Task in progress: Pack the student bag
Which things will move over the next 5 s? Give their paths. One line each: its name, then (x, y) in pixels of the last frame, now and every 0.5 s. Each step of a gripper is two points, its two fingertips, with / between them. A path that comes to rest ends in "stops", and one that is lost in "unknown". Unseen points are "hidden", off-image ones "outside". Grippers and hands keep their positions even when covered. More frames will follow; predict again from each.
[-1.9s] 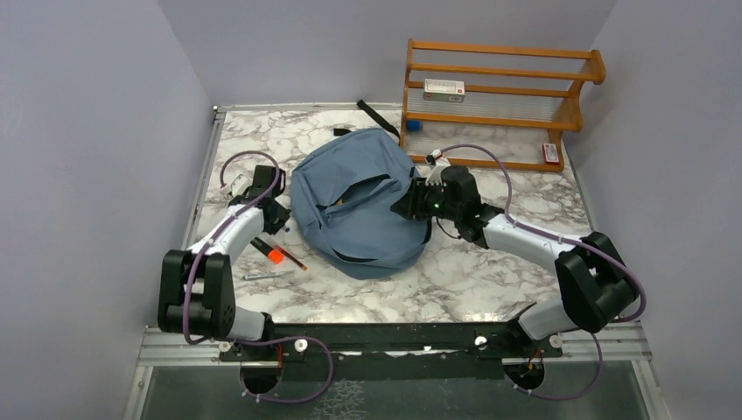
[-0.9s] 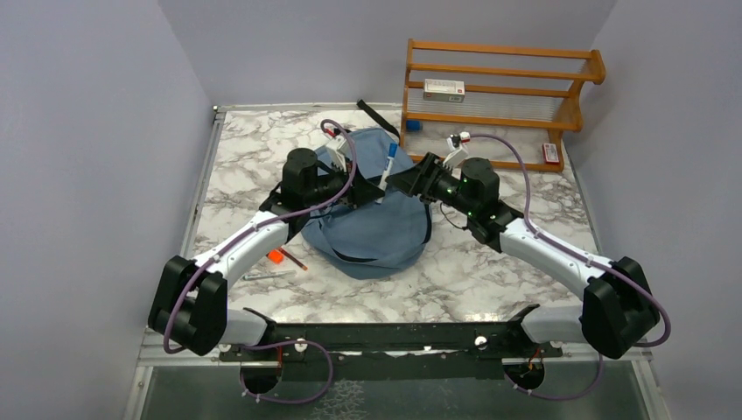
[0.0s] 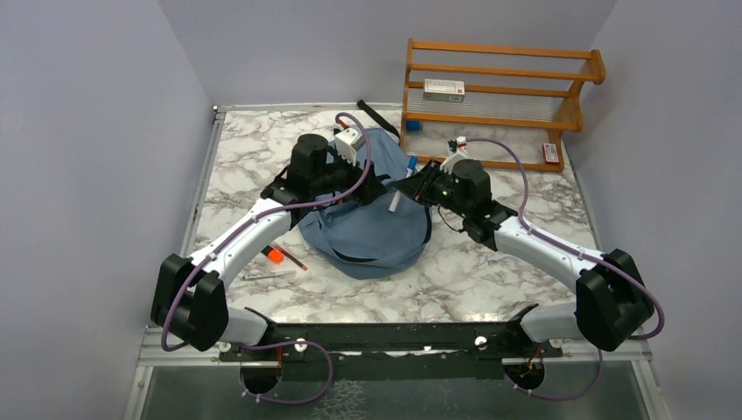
white marker with blue cap: (403, 183) (408, 190) (408, 191) (402, 191) (384, 196) (371, 196) (362, 195) (363, 205) (361, 194) hidden hidden
robot's left gripper: (369, 175)/(387, 188) (337, 172)/(362, 191) (337, 169)/(359, 187) (347, 176)/(348, 177) (351, 171)/(351, 171) (355, 171)/(355, 172) (355, 169)/(355, 169) (357, 164)/(357, 164) (357, 167)/(357, 167) stops
robot's right gripper: (397, 183)/(400, 184) (402, 190)/(405, 191) (403, 191)/(406, 192) (396, 193)/(398, 194) (375, 203)/(378, 205) (361, 198)/(363, 200) (354, 198)/(356, 200) (358, 213)/(360, 216) (352, 192)/(354, 194) (355, 168)/(357, 170) (362, 168)/(373, 175)

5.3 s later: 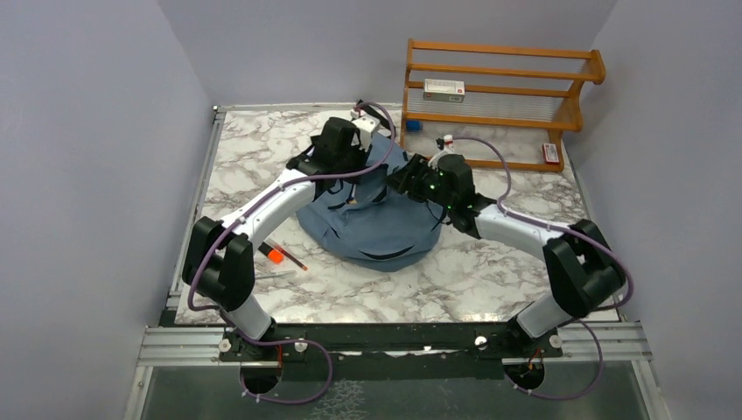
black highlighter with orange cap: (267, 249) (267, 249) (267, 249) (267, 249) (266, 250) (264, 243) (285, 208) (345, 172) (384, 182) (394, 187) (410, 193)
robot's left gripper: (358, 168)/(363, 170) (309, 189)/(325, 187) (270, 233)/(283, 222) (263, 249)/(271, 241) (264, 253)/(272, 245) (266, 257)/(272, 250) (258, 223)/(263, 217) (345, 177)/(351, 175) (382, 187)/(387, 187) (383, 190)/(391, 192) (358, 171)/(380, 181)
robot's right gripper: (383, 180)/(394, 185) (398, 190)/(410, 192) (399, 197)/(412, 199) (400, 199)/(413, 202) (401, 199)/(414, 203) (401, 200)/(414, 203) (401, 199)/(414, 202) (375, 182)/(387, 186) (376, 173)/(388, 177) (387, 178)/(388, 178) (408, 179)/(411, 180)

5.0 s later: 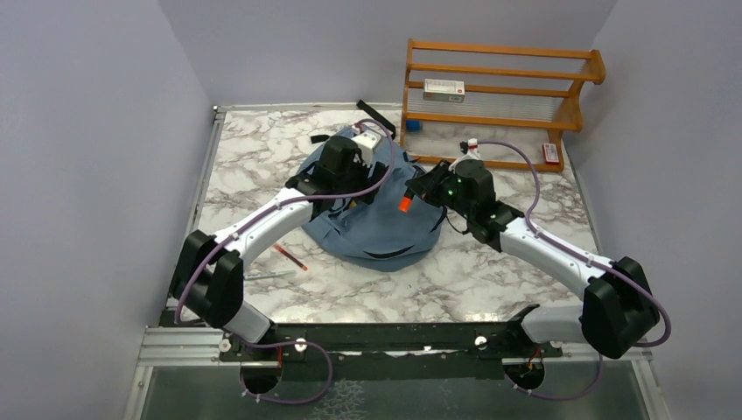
black highlighter with orange cap: (410, 193) (399, 197) (386, 203) (371, 199) stops
red pen: (289, 255) (289, 255) (289, 255) (289, 255) (289, 255) (289, 255) (289, 255) (289, 255) (289, 255) (290, 253) (293, 224)
robot's left gripper: (356, 177)/(378, 188) (346, 177)/(362, 188) (353, 181)/(353, 181) (358, 180)/(358, 180) (362, 182)/(362, 182) (363, 179)/(363, 179) (361, 181)/(369, 185) (320, 196)/(340, 197) (290, 253)/(306, 239) (292, 264)/(303, 253) (296, 253)/(296, 253)
robot's right gripper: (409, 182)/(411, 183) (407, 185)/(409, 186) (382, 195)/(384, 196) (365, 193)/(367, 194) (364, 182)/(365, 184) (359, 171)/(368, 178) (377, 173)/(388, 178) (399, 188)/(412, 192) (398, 195)/(411, 200) stops

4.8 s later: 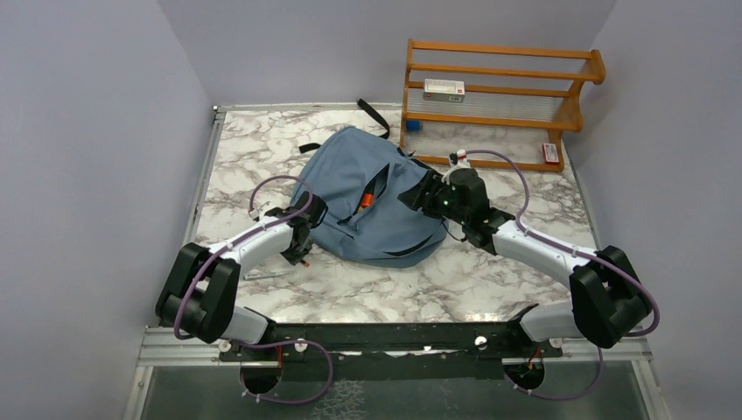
red pen: (291, 252) (296, 192) (344, 165) (389, 167) (398, 169) (406, 173) (413, 179) (414, 186) (400, 195) (382, 200) (376, 203)
robot's left gripper: (296, 259)/(299, 256) (293, 220)/(293, 220) (352, 166)/(352, 166) (391, 181)/(391, 181) (394, 185)/(394, 185) (378, 172)/(395, 177) (360, 177)/(381, 186) (365, 184)/(373, 189) (365, 185)/(365, 185) stops
robot's right gripper: (400, 196)/(413, 200) (403, 190)/(415, 194) (392, 168)/(401, 169) (391, 167)/(400, 169) (393, 169)/(394, 169) (411, 173)/(411, 173) (418, 180)/(418, 180) (416, 182)/(417, 182) (398, 196)/(398, 196) (379, 201)/(379, 201) (372, 205)/(372, 206)

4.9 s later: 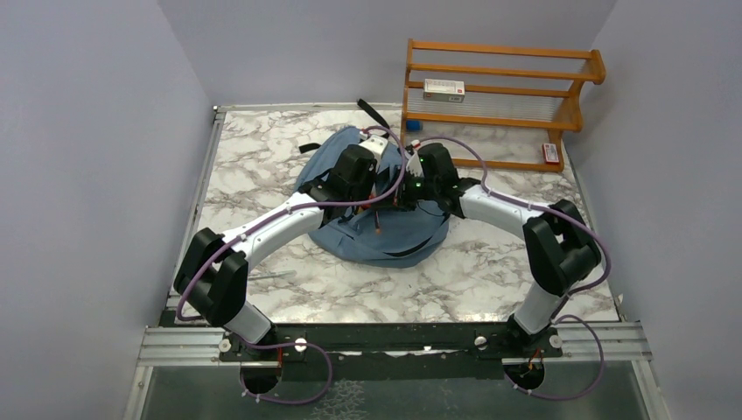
red pen: (377, 204) (374, 195) (379, 186) hidden hidden hidden hidden hidden hidden hidden hidden
robot's left gripper: (366, 184)/(366, 184) (367, 186)/(367, 186) (367, 187)/(367, 187) (367, 186)/(367, 186) (356, 186)/(372, 191) (312, 231)/(334, 221) (274, 265)/(285, 243) (280, 278)/(287, 261) (279, 280)/(284, 264) (275, 280)/(279, 269) (276, 268)/(276, 268)
robot's right gripper: (373, 207)/(373, 207) (367, 195)/(367, 196) (363, 183)/(364, 184) (362, 179)/(369, 183) (386, 182)/(394, 184) (396, 191)/(405, 194) stops

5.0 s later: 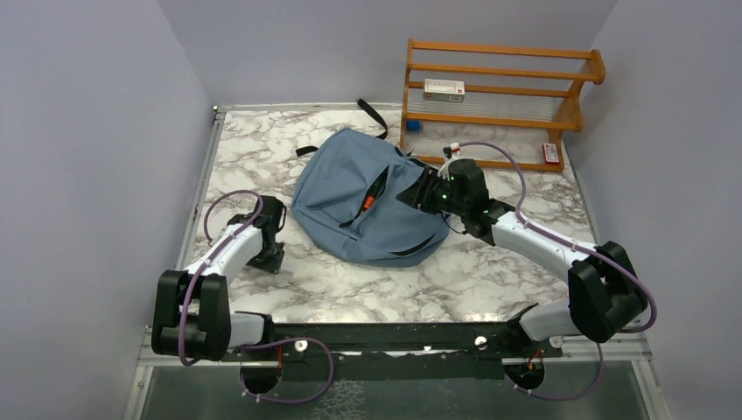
clear pale-green pen: (267, 269) (276, 194) (322, 190) (368, 186) (381, 190) (387, 191) (395, 192) (405, 195) (406, 196) (404, 198) (392, 199)
robot's left gripper: (276, 269)/(276, 268) (291, 196)/(291, 195) (355, 181)/(355, 181) (378, 190)/(378, 190) (383, 196)/(384, 196) (388, 203)/(388, 203) (383, 190)/(393, 194) (362, 180)/(381, 188) (362, 178)/(381, 189) (366, 183)/(375, 189) (369, 186)/(369, 186)
robot's right gripper: (398, 197)/(406, 199) (395, 190)/(403, 192) (384, 188)/(390, 188) (383, 186)/(390, 187) (381, 189)/(388, 191) (381, 192)/(385, 193) (393, 186)/(395, 186) (403, 190)/(404, 191) (403, 191)/(405, 192) (403, 192)/(405, 192) (386, 197)/(388, 198)

